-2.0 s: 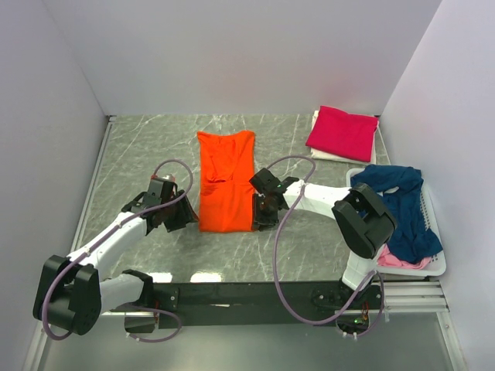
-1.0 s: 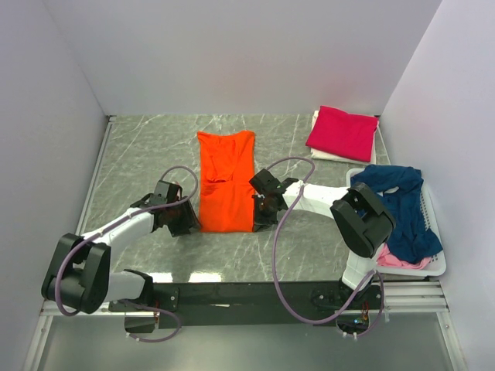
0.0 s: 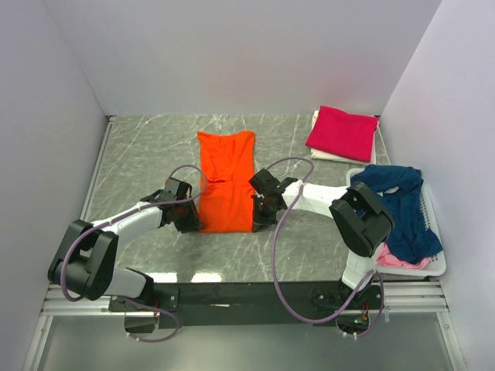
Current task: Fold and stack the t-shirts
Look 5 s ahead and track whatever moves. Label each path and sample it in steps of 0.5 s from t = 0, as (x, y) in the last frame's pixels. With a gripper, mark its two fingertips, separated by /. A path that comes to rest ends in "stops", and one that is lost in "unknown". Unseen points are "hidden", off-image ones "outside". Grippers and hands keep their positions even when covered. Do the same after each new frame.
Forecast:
orange t-shirt: (227, 182) (227, 183) (227, 183) (225, 187) (226, 191) (230, 194) (234, 196) (235, 192) stops
robot's left gripper: (198, 229)/(203, 227) (198, 230)/(201, 229) (203, 229)/(203, 229) (200, 235)/(200, 235) (199, 239)/(199, 239) (203, 224)/(203, 224) (209, 214)/(209, 214) (205, 191)/(205, 191) (201, 181)/(201, 181) (199, 177)/(200, 177) (184, 159)/(195, 151)
robot's right gripper: (254, 231)/(254, 231) (253, 231)/(253, 231) (254, 230)/(254, 230) (257, 229)/(257, 229) (262, 233)/(262, 233) (270, 235)/(270, 235) (271, 200)/(271, 200) (264, 173)/(264, 173) (257, 163)/(257, 163) (252, 160)/(253, 160) (245, 152)/(259, 154)

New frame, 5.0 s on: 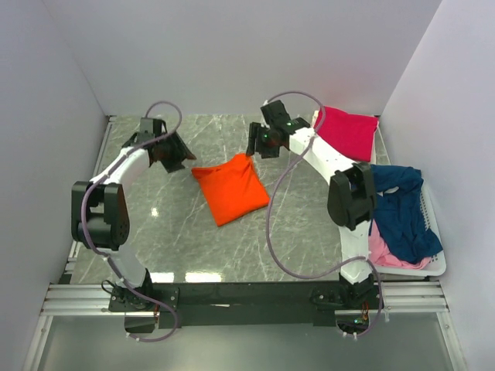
orange t-shirt: (232, 189) (233, 189) (234, 189) (234, 189) (234, 189) (235, 189) (239, 186) (257, 171) (286, 147) (315, 124) (326, 117)
robot's left gripper: (185, 167)/(195, 158) (195, 189)/(205, 181) (199, 193)/(209, 185) (203, 189)/(208, 186) (206, 189)/(208, 188) (208, 189)/(210, 188) (206, 187)/(215, 181) (202, 176)/(212, 170) (193, 174)/(203, 167) (190, 171)/(200, 163) (191, 170)/(200, 162)
robot's right gripper: (247, 155)/(261, 157) (251, 177)/(268, 180) (251, 177)/(267, 182) (249, 181)/(265, 187) (244, 177)/(258, 183) (236, 185)/(245, 188) (248, 185)/(248, 185) (269, 162)/(270, 162) (301, 137)/(302, 137) (317, 113)/(318, 113) (334, 109)/(335, 109)

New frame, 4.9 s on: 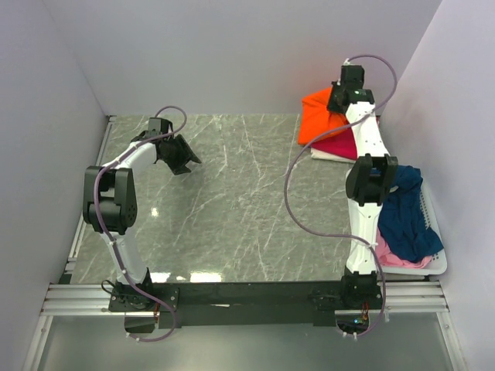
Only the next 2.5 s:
orange t-shirt: (326, 117) (331, 120) (336, 123) stops
robot's left gripper: (191, 170)/(200, 162) (192, 169)/(201, 160) (192, 168)/(202, 160) (189, 161)/(200, 152) (186, 159)/(198, 151) (174, 174)/(189, 167)
robot's right gripper: (331, 108)/(332, 109) (343, 113)/(344, 113) (344, 118)/(363, 122) (347, 129)/(369, 135) (307, 141)/(331, 144) (287, 179)/(311, 181)

